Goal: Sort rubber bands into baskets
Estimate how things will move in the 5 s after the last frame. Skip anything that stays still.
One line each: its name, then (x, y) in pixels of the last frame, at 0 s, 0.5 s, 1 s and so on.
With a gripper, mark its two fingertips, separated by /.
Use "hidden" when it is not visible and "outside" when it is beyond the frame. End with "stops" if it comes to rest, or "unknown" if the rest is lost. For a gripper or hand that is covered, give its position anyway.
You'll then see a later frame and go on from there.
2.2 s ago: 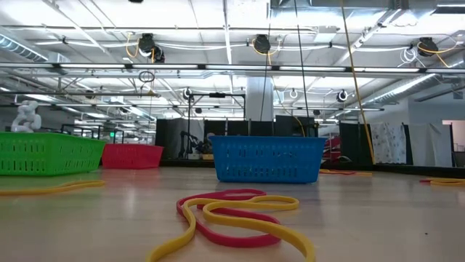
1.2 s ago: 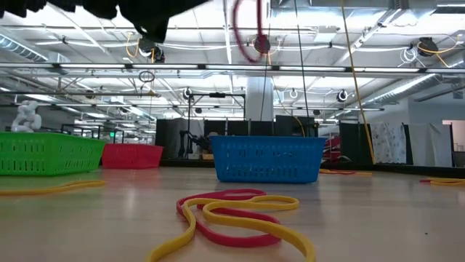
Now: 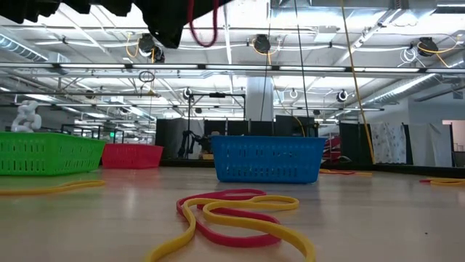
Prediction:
red rubber band: (203, 16) (204, 13) (173, 22) (125, 83) (64, 124) hidden hidden hidden hidden hidden hidden
robot's left gripper: outside outside (180, 9)/(180, 9) (129, 87)/(129, 87) (75, 127)/(75, 127) (67, 135)/(67, 134) (67, 135)/(68, 134) (136, 105)/(137, 104) (145, 77)/(143, 74) (146, 74)/(143, 71) (149, 69)/(147, 66)
robot's right gripper: outside outside outside/(236, 3) (242, 10)/(243, 16) (242, 12)/(244, 18) (242, 12)/(243, 17) (243, 15)/(243, 18) (240, 36)/(247, 39) (314, 134)/(323, 133) (342, 165)/(352, 164) (349, 174)/(358, 174)

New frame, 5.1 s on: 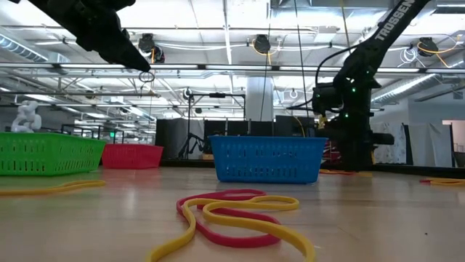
red rubber band: (341, 172) (335, 155) (314, 115) (284, 87) (256, 85) (249, 76) (236, 55) (229, 57) (222, 53) (225, 56) (218, 58)
robot's left gripper: (149, 69)/(147, 66) (149, 69)/(147, 66) (155, 61)/(152, 57) (193, 51)/(191, 47) (215, 46)/(209, 40) (222, 22)/outside (225, 32)/(218, 1) (226, 32)/(219, 0) (228, 38)/(225, 11) (227, 32)/(225, 23) (226, 28)/(226, 28)
robot's right gripper: (352, 175)/(358, 175) (335, 143)/(335, 143) (316, 76)/(316, 76) (293, 41)/(293, 41) (261, 24)/(261, 24) (239, 23)/(239, 23) (236, 8)/(236, 8) outside (229, 3)/(229, 3) (228, 10)/(228, 10) (227, 11)/(228, 15)

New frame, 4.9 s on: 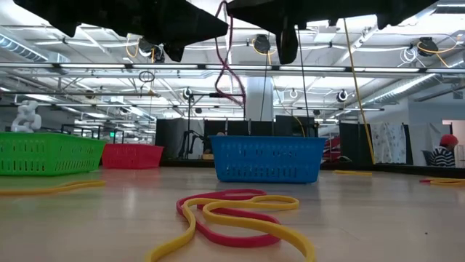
red rubber band: (230, 60) (170, 53) (111, 46) (71, 54) (60, 87) hidden hidden hidden hidden hidden hidden
robot's left gripper: (226, 28)/(226, 27) (205, 12)/(205, 11) outside (70, 48)/(70, 47) (65, 63)/(65, 63) (58, 84)/(57, 82) (85, 75)/(85, 72) (133, 72)/(129, 68) (142, 43)/(136, 36) (138, 41)/(131, 32) (138, 42)/(131, 34)
robot's right gripper: (228, 11)/(228, 12) (230, 25)/(233, 40) outside/(247, 23) outside/(246, 21) outside/(245, 20) outside/(245, 20) outside/(247, 18) (320, 86)/(323, 102) (458, 135)/outside outside outside

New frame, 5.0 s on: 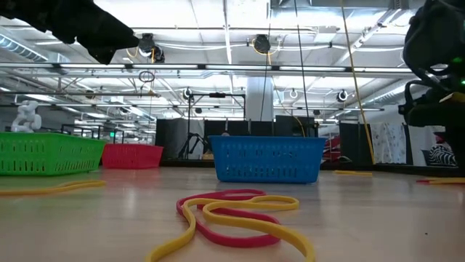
red rubber band: (432, 181) (358, 124) (285, 66) (239, 34) (235, 40) (230, 45) (226, 49) (182, 58) (76, 80) (52, 120) hidden
yellow rubber band: (447, 181) (428, 181) (409, 181) (398, 180) stops
robot's left gripper: (138, 42)/(131, 34) (138, 42)/(132, 34) (153, 30)/(147, 20) (174, 4)/outside (216, 41)/(211, 27) (232, 52)/(230, 35) (236, 45)/(235, 42) (213, 47)/(213, 46) (79, 82)/(79, 82) (59, 125)/(59, 125) (58, 128)/(59, 128)
robot's right gripper: outside (405, 108)/(405, 108) (313, 51)/(313, 51) (246, 36)/(246, 36) (239, 42)/(239, 42) (238, 41)/(238, 41) (235, 35)/(235, 35) (234, 34)/(236, 41) (243, 46)/(246, 57) (246, 48)/(249, 59) (247, 48)/(249, 59)

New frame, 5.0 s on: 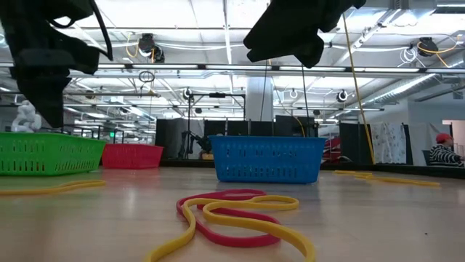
red rubber band: hidden hidden hidden hidden hidden (248, 134) (227, 120) (197, 89) (185, 74) (187, 75) (191, 76)
robot's left gripper: (58, 128)/(59, 128) (95, 112)/(97, 111) (155, 77)/(155, 75) (173, 73)/(171, 72) (174, 77)/(173, 75) (178, 70)/(176, 67) (183, 55)/(179, 52) (188, 31)/(180, 24) (211, 27)/outside (221, 54)/(203, 29) (209, 40)/(208, 39)
robot's right gripper: (247, 48)/(249, 59) (242, 60)/(246, 68) (249, 121)/(255, 123) (249, 161)/(253, 161) (263, 173)/(265, 173) (259, 149)/(259, 149) (230, 91)/(230, 91) (211, 50)/(211, 50) (208, 21)/(208, 21) (209, 22)/(209, 22) (213, 26)/(213, 27)

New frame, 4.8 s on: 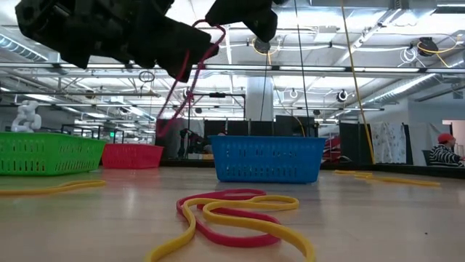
red rubber band: (190, 76) (192, 76) (122, 81) (71, 100) (60, 109) hidden hidden hidden hidden hidden hidden
robot's left gripper: (216, 48)/(207, 38) (215, 29)/(214, 29) (164, 44)/(164, 43) (73, 87)/(73, 87) (62, 98)/(62, 98) (74, 104)/(73, 103) (63, 113)/(61, 113) (108, 81)/(104, 77) (158, 25)/(145, 17) (203, 138)/(187, 140) (192, 184)/(171, 188)
robot's right gripper: (211, 24)/(211, 24) (211, 26)/(211, 26) (212, 37)/(214, 41) (207, 81)/(210, 86) (212, 86)/(214, 91) (211, 86)/(213, 91) (212, 86)/(214, 91) (214, 81)/(216, 89) (262, 69)/(261, 83) (297, 74)/(292, 88) (307, 82)/(302, 96)

